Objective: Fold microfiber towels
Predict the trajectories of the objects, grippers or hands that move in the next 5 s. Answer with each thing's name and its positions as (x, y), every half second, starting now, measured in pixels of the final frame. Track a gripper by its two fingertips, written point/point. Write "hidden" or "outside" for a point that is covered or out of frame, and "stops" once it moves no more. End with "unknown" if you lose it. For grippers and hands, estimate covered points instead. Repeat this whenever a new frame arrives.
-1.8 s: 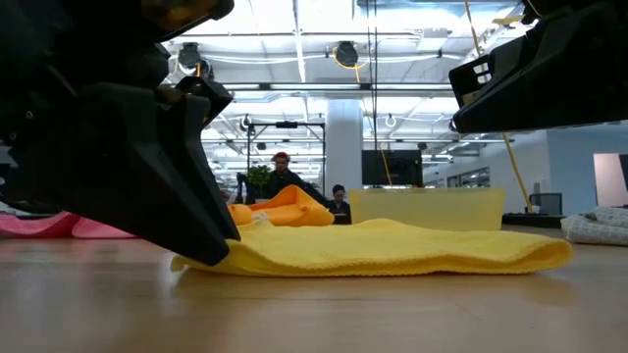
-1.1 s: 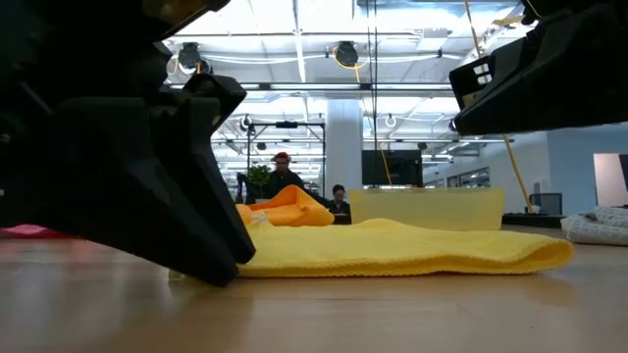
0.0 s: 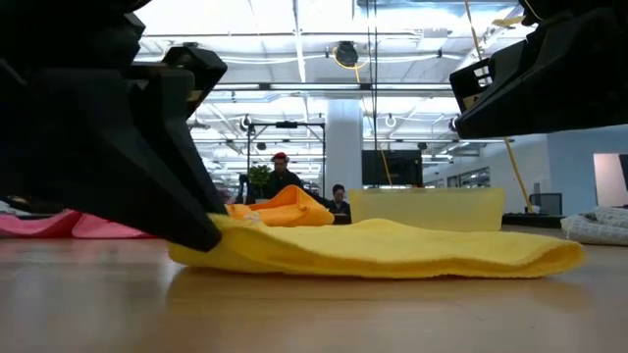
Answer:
yellow microfiber towel: (367, 249) (369, 250) (346, 238) (323, 233) (302, 237) (247, 250) (186, 248) (150, 245) (127, 245) (120, 245) (152, 247)
robot's left gripper: (222, 228)/(212, 238) (250, 215)/(228, 240) (230, 211)/(229, 213) (175, 222)/(172, 224) (170, 159)/(169, 160) (106, 199)/(103, 201) (56, 196)/(54, 197) (9, 194)/(7, 196) outside outside (22, 119)/(7, 122)
robot's right gripper: (452, 158)/(452, 158) (452, 159)/(452, 159) (452, 159)/(452, 159) (455, 165)/(455, 165) (450, 168)/(450, 168) (448, 168)/(448, 168) (443, 169)/(442, 169) (393, 166)/(376, 171) (307, 179)/(305, 182) (254, 172)/(259, 179) (259, 247)/(264, 246)

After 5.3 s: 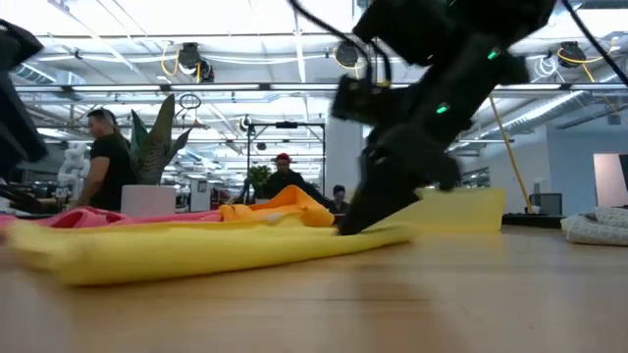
yellow microfiber towel: (201, 249) (222, 247) (273, 247) (323, 246) (403, 244) (422, 243) (423, 243) (421, 242) (390, 219) (380, 213) (376, 213)
robot's left gripper: (50, 158)/(29, 163) (79, 193)/(82, 201) (72, 259)/(64, 268) (164, 196)/(154, 198) (207, 266)/(204, 271) (247, 246)/(243, 251) (261, 229)/(259, 232) (270, 215)/(269, 217) (277, 261)/(277, 267) (245, 259)/(235, 263) (242, 262)/(236, 268)
robot's right gripper: (341, 245)/(341, 243) (363, 174)/(363, 174) (387, 253)/(387, 252) (400, 186)/(400, 186) (411, 266)/(411, 266) (402, 196)/(402, 196) (300, 223)/(294, 210) (307, 247)/(306, 237) (254, 163)/(255, 163) (262, 199)/(262, 199) (248, 113)/(248, 113)

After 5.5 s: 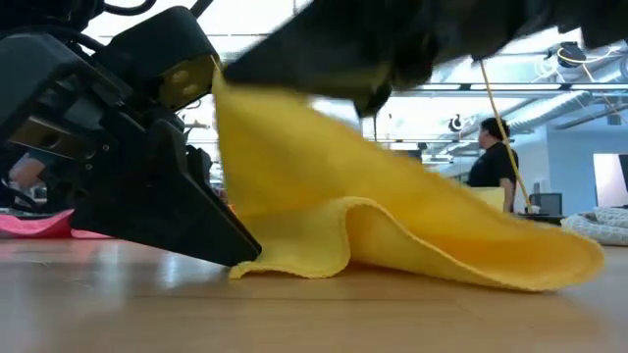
yellow microfiber towel: (373, 213) (372, 236) (346, 244) (291, 255) (255, 262) (335, 260) (455, 257) (455, 257) (443, 255) (412, 251) (381, 247)
robot's left gripper: (245, 268)/(240, 274) (155, 249)/(132, 253) (159, 248)/(142, 254) (116, 267)/(93, 276) (84, 228)/(60, 234) (148, 233)/(133, 234) (208, 200)/(192, 201) (334, 174)/(304, 202) (336, 242)/(307, 268) (357, 229)/(356, 231) (295, 96)/(295, 96)
robot's right gripper: (226, 113)/(226, 113) (218, 208)/(218, 208) (177, 166)/(178, 166) (138, 190)/(157, 200) (192, 147)/(203, 162) (358, 276)/(356, 269) (382, 169)/(379, 169) (439, 124)/(434, 130) (466, 116)/(459, 124) (465, 112)/(458, 120) (468, 128)/(462, 135)

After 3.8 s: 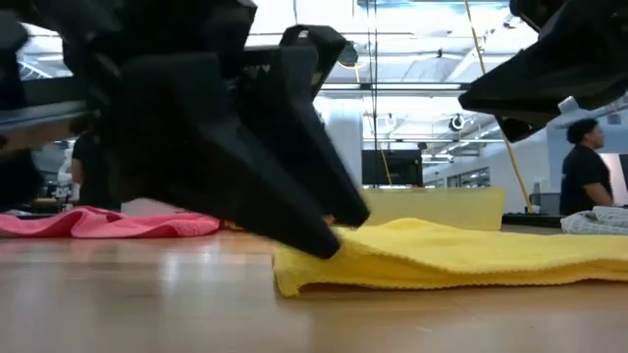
yellow microfiber towel: (455, 257) (425, 253) (394, 248) (363, 244) (316, 249) (301, 250) (286, 250) (324, 264) (315, 274) (321, 277) (328, 267)
robot's left gripper: (352, 220)/(324, 247) (343, 241)/(329, 255) (338, 117)/(337, 118) (222, 158)/(220, 159) (162, 227)/(153, 234) (138, 194)/(93, 206) (168, 215)/(146, 221) (89, 279)/(87, 279) (251, 105)/(243, 102) (289, 197)/(288, 198) (282, 237)/(282, 239)
robot's right gripper: (464, 118)/(457, 125) (465, 112)/(458, 120) (465, 115)/(459, 123) (470, 133)/(463, 140) (455, 176)/(450, 180) (453, 172)/(448, 177) (390, 195)/(389, 198) (405, 259)/(407, 259) (405, 196)/(401, 201) (417, 226)/(405, 232) (515, 318)/(490, 317)

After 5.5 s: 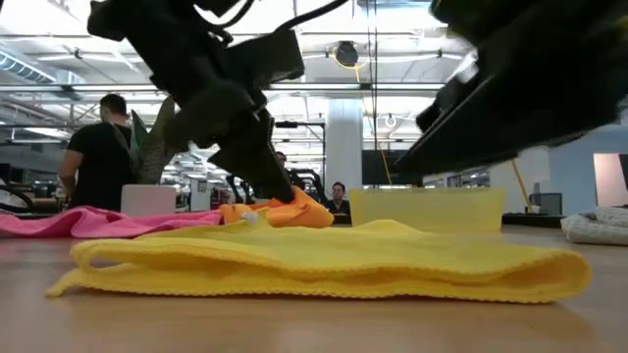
yellow microfiber towel: (326, 261) (287, 271) (280, 274) (280, 274) (277, 273) (288, 265) (325, 252) (375, 247) (379, 247) (376, 246) (437, 231)
robot's left gripper: (289, 201)/(289, 202) (203, 247)/(196, 251) (256, 222)/(255, 225) (327, 189)/(328, 190) (247, 189)/(246, 190) (216, 236)/(216, 238) (270, 189)/(271, 190) (265, 172)/(265, 173) (254, 160)/(253, 160) (257, 155)/(257, 156) (269, 137)/(268, 137)
robot's right gripper: (403, 199)/(394, 203) (409, 263)/(403, 263) (409, 207)/(388, 208) (381, 269)/(373, 263) (317, 198)/(319, 198) (327, 243)/(327, 243) (411, 230)/(411, 230) (382, 176)/(382, 176) (363, 247)/(352, 236) (359, 291)/(356, 285) (417, 234)/(416, 234)

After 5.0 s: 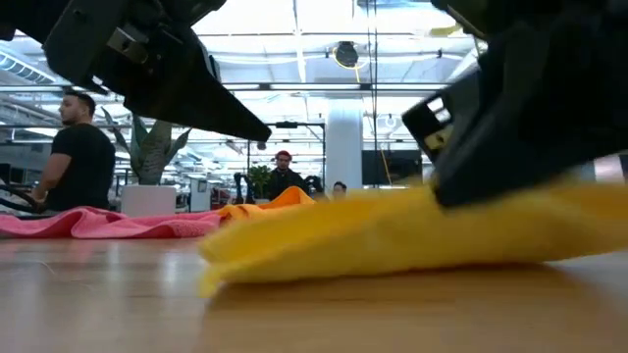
yellow microfiber towel: (437, 231) (420, 153) (409, 141) (389, 184) (389, 210) (388, 220) (385, 227) (384, 230) (380, 232) (365, 233) (349, 234)
robot's left gripper: (269, 137)/(268, 137) (277, 218)/(277, 220) (261, 233)/(260, 236) (261, 228)/(260, 230) (218, 214)/(217, 217) (223, 199)/(223, 202) (241, 187)/(241, 190) (282, 212)/(281, 215) (273, 241)/(272, 245) (275, 210)/(275, 213) (257, 224)/(258, 226)
robot's right gripper: (417, 234)/(416, 234) (515, 41)/(514, 42) (440, 51)/(439, 52) (342, 125)/(342, 125) (341, 177)/(341, 177) (339, 181)/(339, 181) (333, 221)/(333, 221) (336, 227)/(336, 227) (347, 176)/(350, 176) (402, 204)/(402, 204) (409, 203)/(409, 203)

